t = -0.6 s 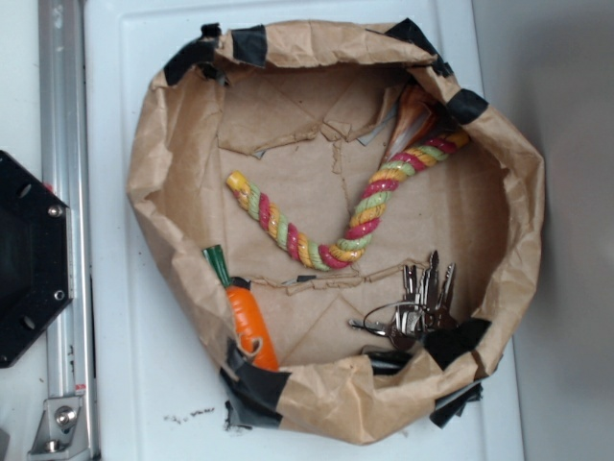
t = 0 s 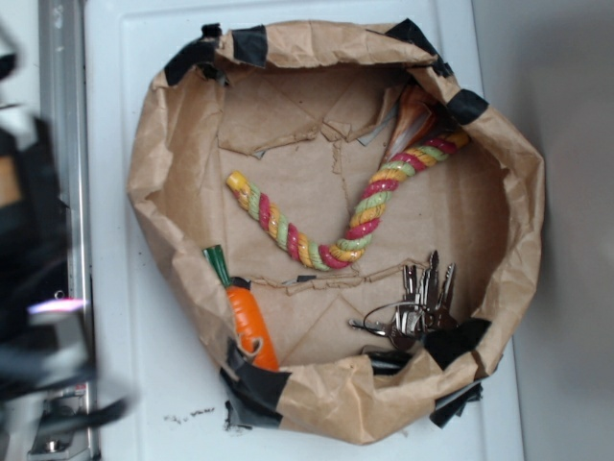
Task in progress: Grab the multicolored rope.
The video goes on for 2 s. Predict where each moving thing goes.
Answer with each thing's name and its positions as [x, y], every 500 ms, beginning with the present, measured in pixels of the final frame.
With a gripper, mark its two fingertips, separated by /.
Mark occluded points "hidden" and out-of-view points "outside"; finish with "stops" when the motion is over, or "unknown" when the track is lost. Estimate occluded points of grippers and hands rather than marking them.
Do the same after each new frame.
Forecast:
multicolored rope: [365, 217] [365, 217] [365, 217] [354, 212] [328, 199]
robot's right gripper: [28, 160]/[57, 311] [304, 147]/[364, 245] [332, 164]/[393, 236] [338, 141]/[384, 186] [348, 138]/[370, 171]

